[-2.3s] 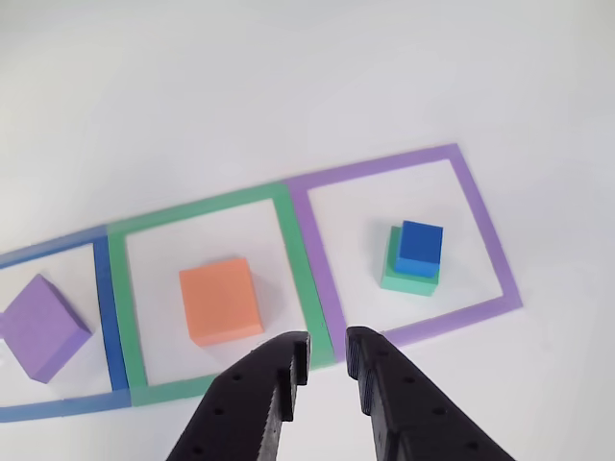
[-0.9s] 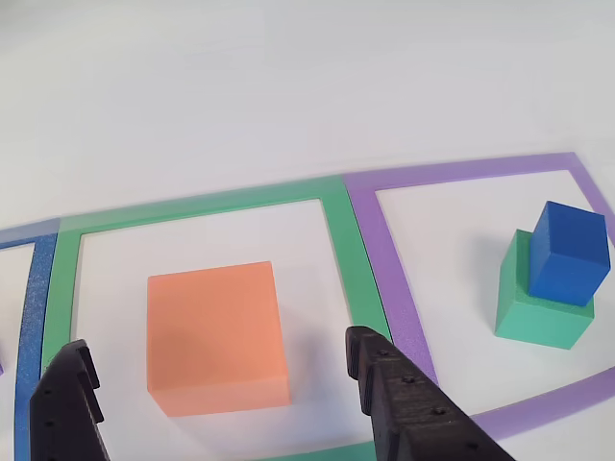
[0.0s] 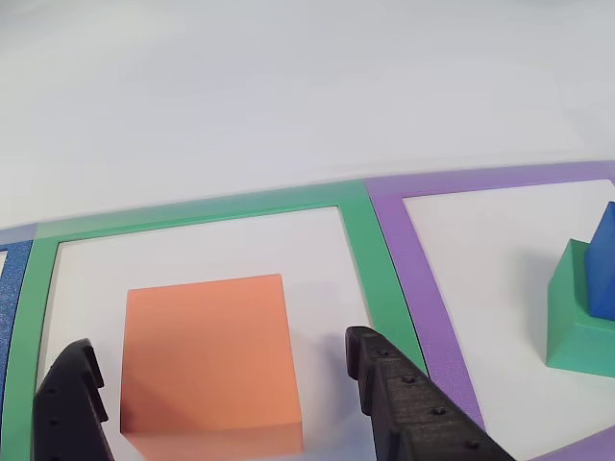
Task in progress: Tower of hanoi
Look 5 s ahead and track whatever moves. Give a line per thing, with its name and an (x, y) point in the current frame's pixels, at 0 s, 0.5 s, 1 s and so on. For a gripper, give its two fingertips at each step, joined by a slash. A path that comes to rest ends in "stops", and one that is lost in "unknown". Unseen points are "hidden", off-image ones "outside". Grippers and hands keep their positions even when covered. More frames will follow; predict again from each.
orange cube: (210, 370) (241, 364) (265, 360) (265, 360) (265, 360) (265, 360) (265, 360) (265, 360) (264, 363) (263, 376) (204, 373)
blue cube: (613, 264) (613, 261) (610, 271) (587, 329) (574, 371) (607, 348) hidden hidden hidden hidden hidden
green cube: (605, 309) (611, 308) (608, 314) (575, 350) (555, 374) (588, 351) hidden hidden hidden hidden (613, 453)
black gripper: (84, 341)/(354, 329) (129, 335)/(355, 329) (165, 330)/(357, 329) (165, 330)/(357, 329) (165, 330)/(357, 329) (165, 330)/(357, 329) (165, 330)/(357, 329) (165, 330)/(357, 329) (165, 330)/(355, 329) (120, 336)/(354, 329) (205, 331)/(354, 329)

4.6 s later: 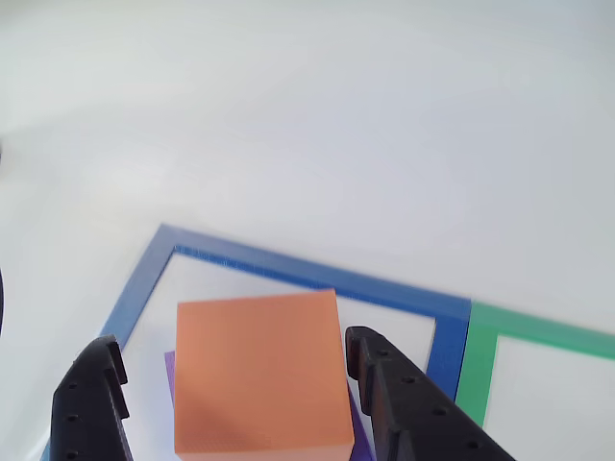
orange cube: (263, 379) (189, 372) (66, 274) hidden hidden hidden hidden hidden hidden hidden hidden
blue cube: hidden hidden (396, 143) (355, 208) (287, 316) (258, 345) (239, 354) (248, 364) (274, 374) (301, 384) (301, 384)
green cube: hidden (613, 453) (453, 240) (351, 223) (289, 338) (264, 372) (248, 385) (255, 395) (277, 405) (299, 414) (331, 411)
black gripper: (109, 337)/(354, 329) (229, 329)/(354, 329) (237, 329)/(354, 329) (189, 333)/(354, 329) (104, 340)/(354, 329) (95, 340)/(354, 329) (105, 338)/(354, 329) (141, 335)/(354, 329) (192, 332)/(354, 329) (244, 329)/(355, 329) (244, 329)/(355, 329)

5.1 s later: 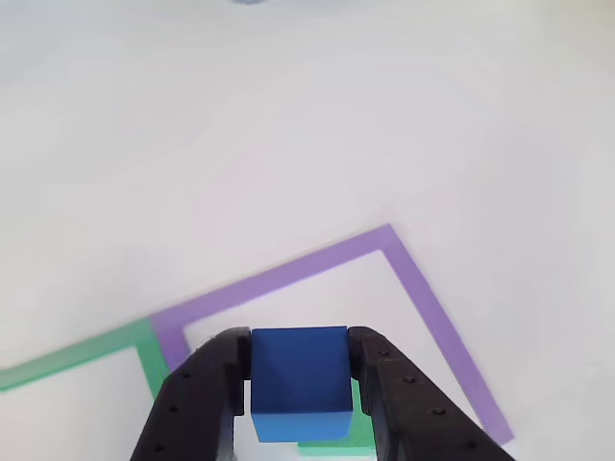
orange cube: hidden hidden (53, 265) (12, 315) hidden hidden hidden hidden hidden hidden hidden
blue cube: (301, 384) (301, 384) (301, 384) (301, 384) (301, 384) (286, 370) (264, 398) (178, 327) (96, 254) (18, 390) hidden
green cube: (338, 410) (426, 310) (502, 260) (587, 318) (613, 352) (613, 331) (573, 355) (423, 270) (267, 170) (210, 290) (201, 326)
black gripper: (244, 329)/(355, 329) (244, 329)/(355, 329) (244, 329)/(355, 329) (244, 329)/(355, 329) (244, 329)/(355, 329) (210, 329)/(354, 329) (161, 332)/(354, 329) (258, 334)/(354, 329) (265, 331)/(354, 329) (137, 335)/(354, 329) (112, 336)/(354, 329)

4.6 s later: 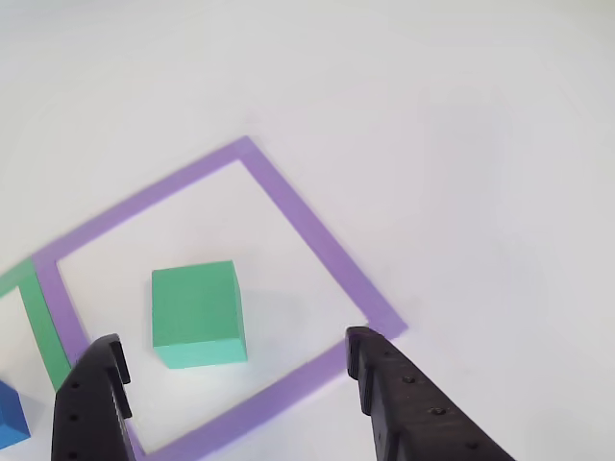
orange cube: hidden hidden hidden hidden hidden hidden hidden (157, 272) (186, 287) (213, 354) (258, 390)
blue cube: (2, 417) hidden hidden hidden hidden hidden hidden (382, 302) (427, 335) (528, 438) hidden
green cube: (199, 314) (202, 328) (224, 346) (240, 344) (279, 345) stops
black gripper: (111, 336)/(354, 329) (112, 336)/(354, 329) (112, 336)/(354, 329) (141, 334)/(354, 329) (200, 329)/(360, 329) stops

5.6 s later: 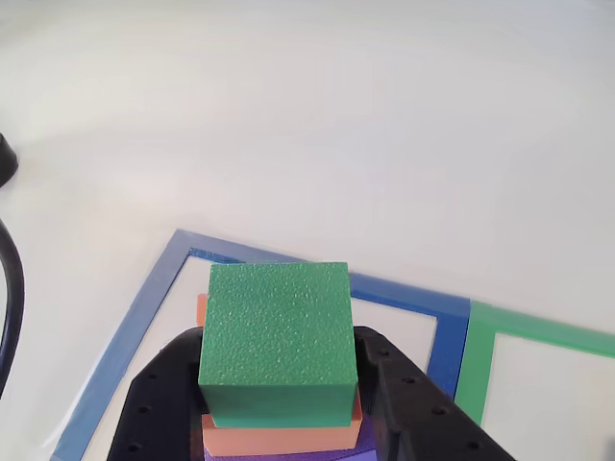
orange cube: (281, 375) (279, 376) (261, 454) (174, 279) (77, 203) (15, 233) hidden hidden hidden hidden hidden
blue cube: hidden hidden hidden (381, 236) (346, 213) (323, 241) (309, 293) (263, 328) (250, 362) (274, 372) (290, 370)
green cube: (279, 345) (277, 343) (262, 442) (168, 270) (62, 193) hidden hidden hidden hidden hidden hidden
black gripper: (200, 329)/(360, 329) (166, 330)/(358, 329) (157, 332)/(354, 329) (261, 334)/(354, 329) (216, 333)/(354, 329) (133, 335)/(354, 329) (114, 336)/(354, 329) (95, 339)/(354, 329) (84, 341)/(354, 329) (170, 334)/(354, 329) (233, 329)/(355, 329)

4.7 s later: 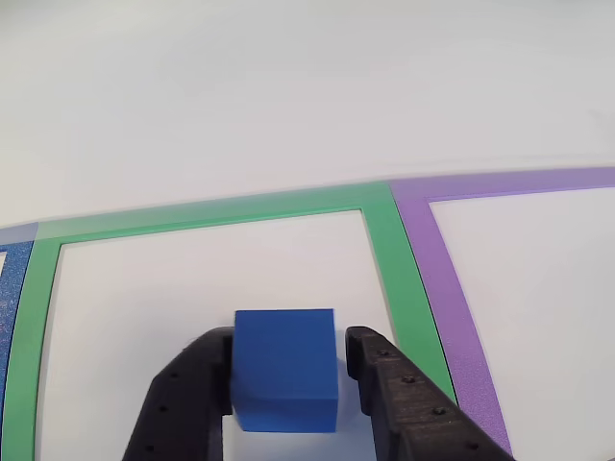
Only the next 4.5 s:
orange cube: hidden hidden (55, 368) (198, 255) (238, 366) (281, 458) (297, 450) (298, 430) (278, 439) (278, 444)
blue cube: (284, 370) (294, 370) (301, 371) (301, 371) (301, 371) (301, 371) (301, 371) (298, 363) (273, 395) (274, 423)
green cube: hidden hidden (39, 364) (195, 246) (238, 352) (282, 442) (298, 424) (301, 406) (280, 423) (278, 437)
black gripper: (228, 329)/(354, 329) (236, 329)/(356, 329) (242, 329)/(357, 329) (242, 329)/(357, 329) (242, 329)/(357, 329) (242, 329)/(357, 329) (242, 329)/(357, 329) (210, 330)/(357, 329) (134, 336)/(355, 329) (212, 336)/(354, 329)

